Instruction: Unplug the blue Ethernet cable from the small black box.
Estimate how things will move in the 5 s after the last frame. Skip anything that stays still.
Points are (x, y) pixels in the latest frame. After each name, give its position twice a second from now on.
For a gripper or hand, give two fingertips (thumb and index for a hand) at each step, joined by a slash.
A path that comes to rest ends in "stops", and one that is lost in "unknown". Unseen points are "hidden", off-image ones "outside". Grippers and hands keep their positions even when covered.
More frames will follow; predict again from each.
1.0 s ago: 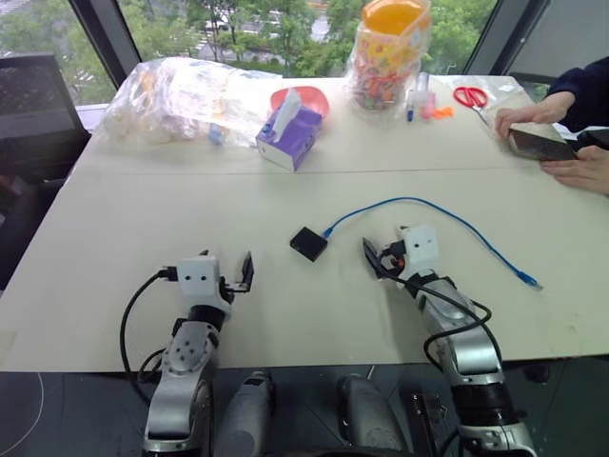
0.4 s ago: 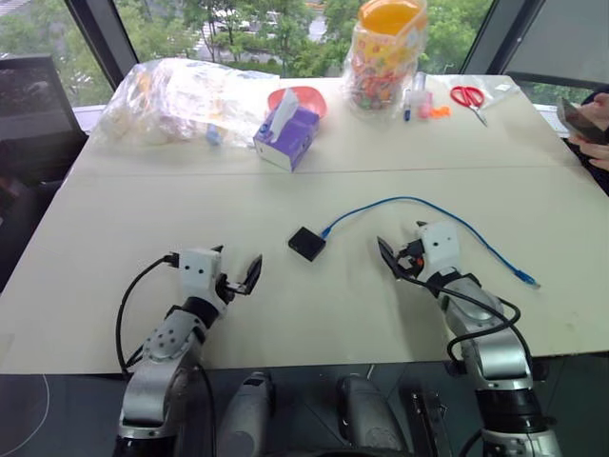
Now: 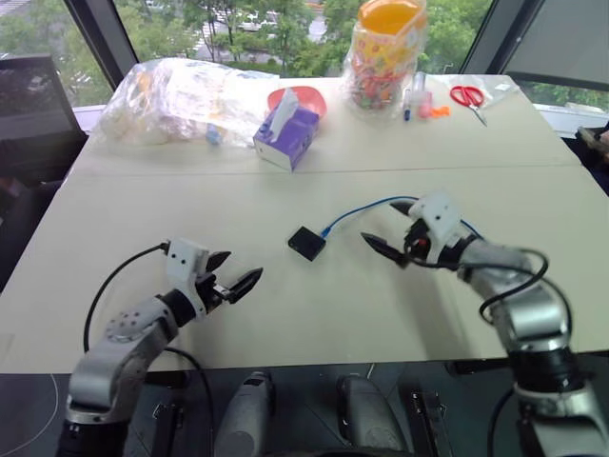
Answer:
small black box: (307, 244) (303, 244) (298, 244) (290, 231) (281, 192) (272, 189) (267, 196) (263, 211) (259, 221) (255, 219) (254, 219)
blue Ethernet cable: (435, 211) (432, 211) (426, 211) (417, 208) (410, 199) (404, 203) (400, 208) (397, 214) (395, 218) stops
black smartphone: (599, 143) (593, 147) (583, 147) (578, 146) (582, 149) stops
left gripper: (231, 252)/(264, 268) (225, 240)/(254, 258) (204, 235)/(237, 253) (198, 223)/(234, 238) (231, 186)/(262, 201) (263, 180)/(283, 200) (272, 189)/(284, 204) (268, 203)/(276, 218) (265, 214)/(270, 228) (261, 211)/(265, 226) (260, 212)/(265, 226)
right gripper: (361, 233)/(389, 204) (338, 232)/(336, 194) (328, 241)/(318, 215) (315, 226)/(309, 219) (307, 189)/(305, 183) (300, 189)/(298, 182) (291, 202)/(291, 187) (278, 230)/(280, 198) (265, 251)/(270, 210) (273, 238)/(275, 217) (279, 237)/(281, 218)
human hand on the right: (601, 139)/(606, 155) (591, 138)/(588, 154) (578, 135)/(577, 152) (567, 134)/(573, 156) (575, 138)/(580, 159) stops

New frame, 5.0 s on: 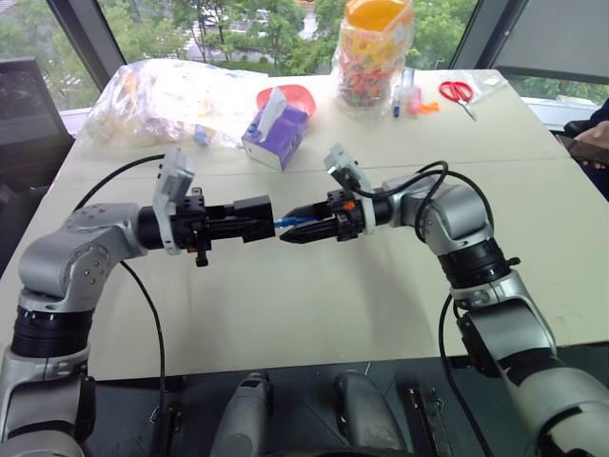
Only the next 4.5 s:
small black box: (254, 219) (256, 222) (257, 223) (256, 223) (255, 225) (257, 226) (259, 227) (270, 220) (283, 211) (297, 203)
blue Ethernet cable: (392, 219) (393, 223) (394, 223) (394, 223) (393, 224) (394, 225) (395, 226) (411, 219) (431, 210) (451, 201)
left gripper: (260, 211)/(265, 226) (262, 215)/(265, 228) (263, 216)/(266, 229) (262, 217)/(266, 230) (260, 218)/(264, 231) (263, 219)/(266, 231) (264, 219)/(267, 232) (274, 213)/(279, 224) (287, 205)/(292, 215) (301, 197)/(306, 205)
right gripper: (279, 237)/(282, 218) (277, 234)/(277, 218) (277, 229)/(278, 223) (282, 231)/(283, 221) (293, 234)/(294, 216) (279, 242)/(279, 221) (280, 236)/(282, 227) (301, 217)/(310, 205) (327, 193)/(346, 178) (354, 169)/(382, 150)

